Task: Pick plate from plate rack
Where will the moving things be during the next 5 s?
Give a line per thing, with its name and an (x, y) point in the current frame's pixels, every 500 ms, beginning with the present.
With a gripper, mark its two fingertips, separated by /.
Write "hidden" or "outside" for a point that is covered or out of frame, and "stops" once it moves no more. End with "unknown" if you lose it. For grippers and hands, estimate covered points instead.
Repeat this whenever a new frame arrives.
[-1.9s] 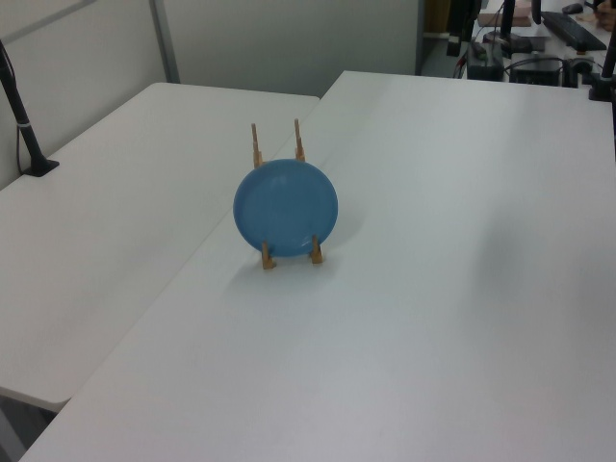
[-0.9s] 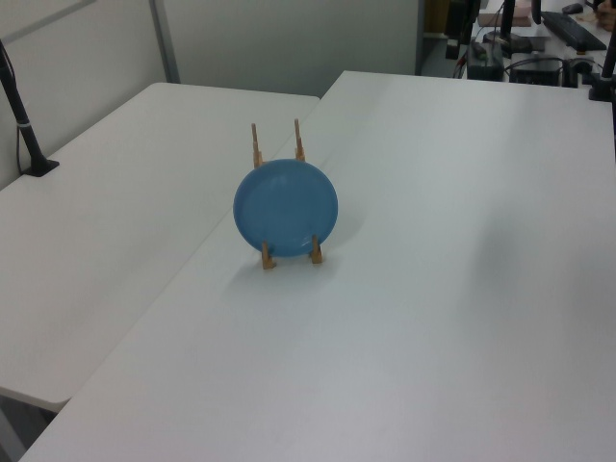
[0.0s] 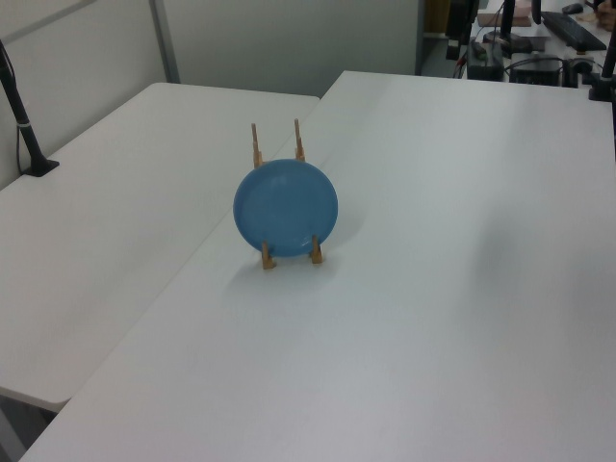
gripper: (462, 45)/(452, 60) (422, 46)/(416, 67) (362, 87)/(349, 112) (336, 130)/(313, 158) (326, 152)/(304, 180) (315, 168)/(298, 190) (309, 175)/(302, 185) (303, 149)/(298, 155) (303, 130)/(300, 132) (312, 131)/(296, 149) (308, 168)/(301, 179)

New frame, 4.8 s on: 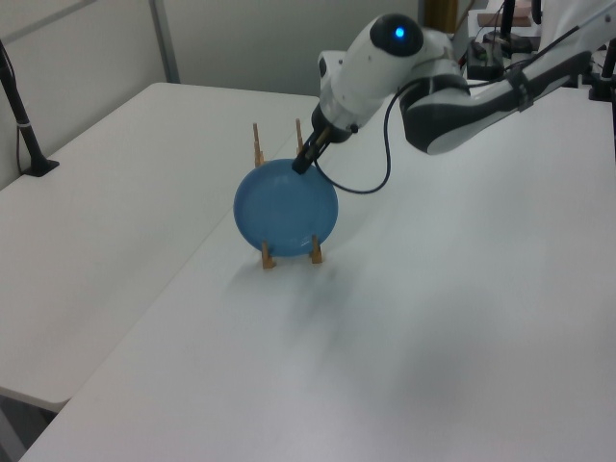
blue plate: (286, 208) (278, 204) (272, 183) (323, 156) (398, 149) (425, 172) (421, 194) (428, 209) (427, 214) stops
gripper: (313, 149)/(297, 170) (305, 172)/(303, 176) (302, 159)/(300, 162) (335, 120)/(333, 123) (423, 104)/(423, 106) (438, 142)/(437, 143) (435, 169)/(434, 170) (446, 178)/(439, 187) (440, 127)/(425, 139) (461, 69)/(438, 81) (483, 35)/(463, 48)

